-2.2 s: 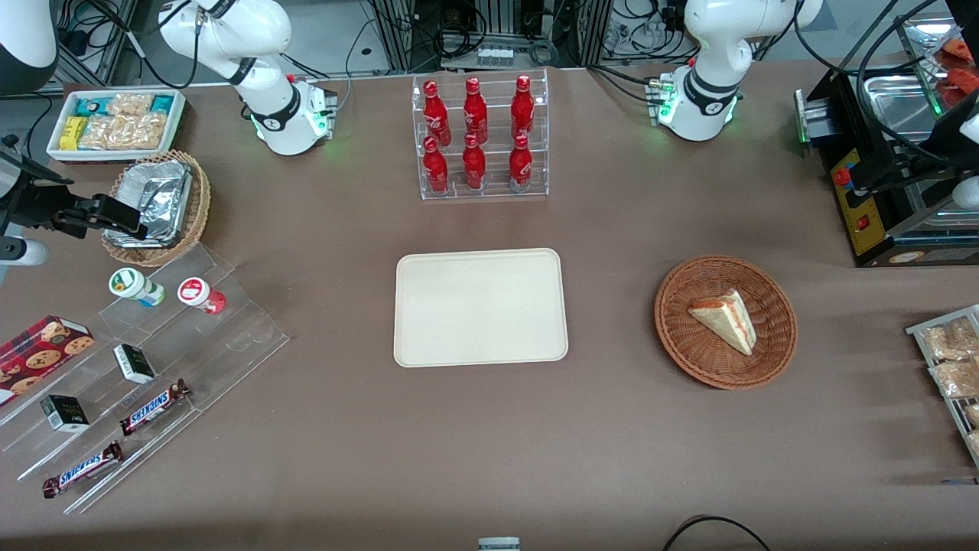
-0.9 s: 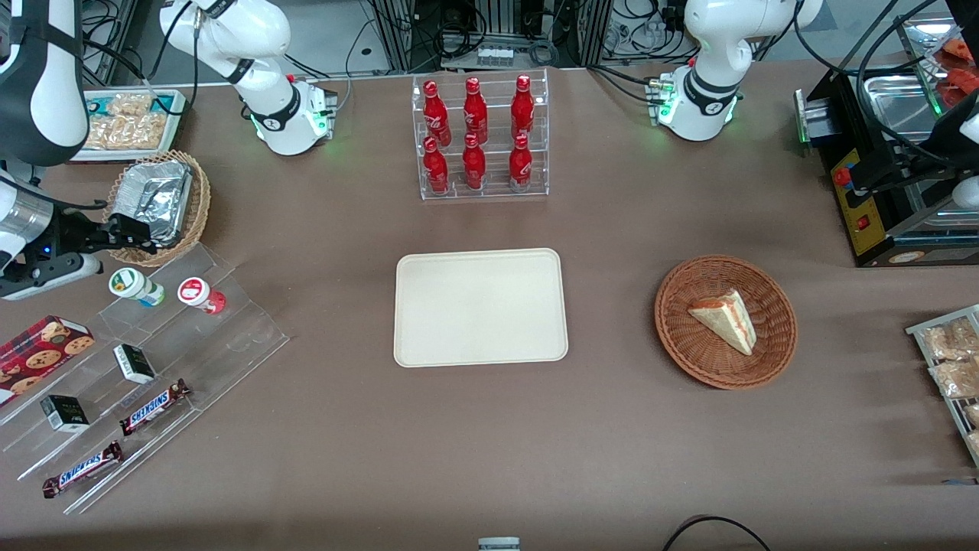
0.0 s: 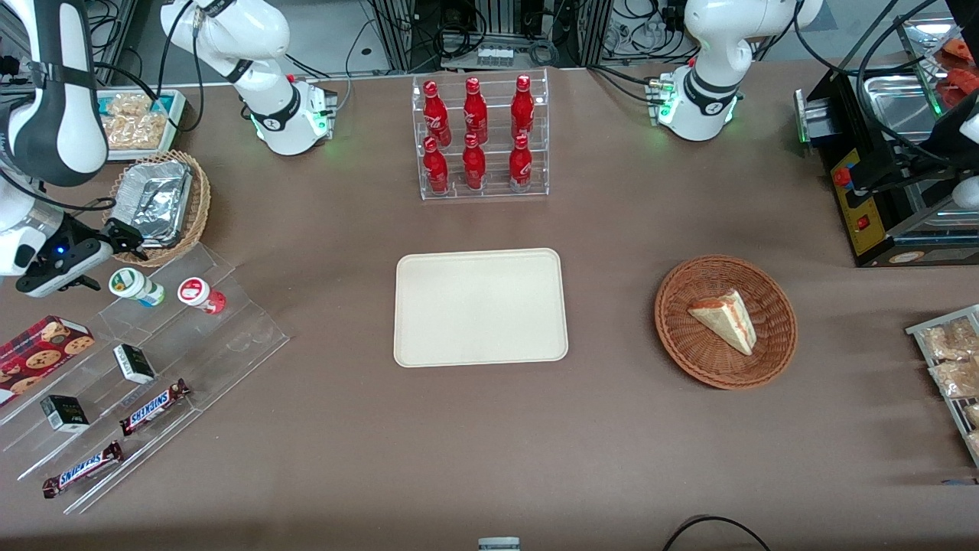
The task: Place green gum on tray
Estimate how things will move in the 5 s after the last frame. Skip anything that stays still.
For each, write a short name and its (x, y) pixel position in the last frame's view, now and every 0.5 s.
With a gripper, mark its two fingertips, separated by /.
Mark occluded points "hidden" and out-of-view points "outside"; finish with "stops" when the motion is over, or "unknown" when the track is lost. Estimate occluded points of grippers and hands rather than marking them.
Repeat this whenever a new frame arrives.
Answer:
green gum bottle with white lid: (136, 286) (136, 286) (136, 286) (135, 286) (134, 284) (173, 274) (262, 265) hidden hidden hidden hidden
gripper: (99, 286)/(143, 259) (107, 295)/(150, 268) (106, 296)/(148, 269) (118, 294)/(145, 276) (107, 292)/(134, 274) (152, 280)/(180, 260) (266, 264)/(296, 249) (390, 262)/(419, 256) (451, 279)/(478, 278) (468, 284)/(493, 283) (469, 283)/(493, 282)

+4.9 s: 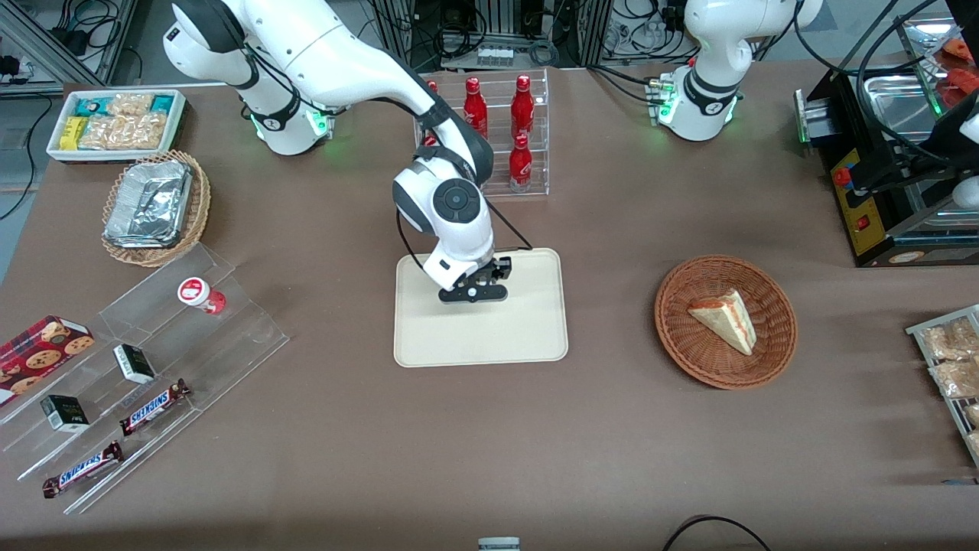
gripper: (468, 284)/(493, 283) (468, 284)/(493, 282) (463, 286)/(495, 284) (432, 275)/(475, 275) (336, 250)/(387, 248) (221, 236)/(274, 235) (152, 235)/(206, 236) (131, 238)/(184, 238) (122, 238)/(176, 238) stops

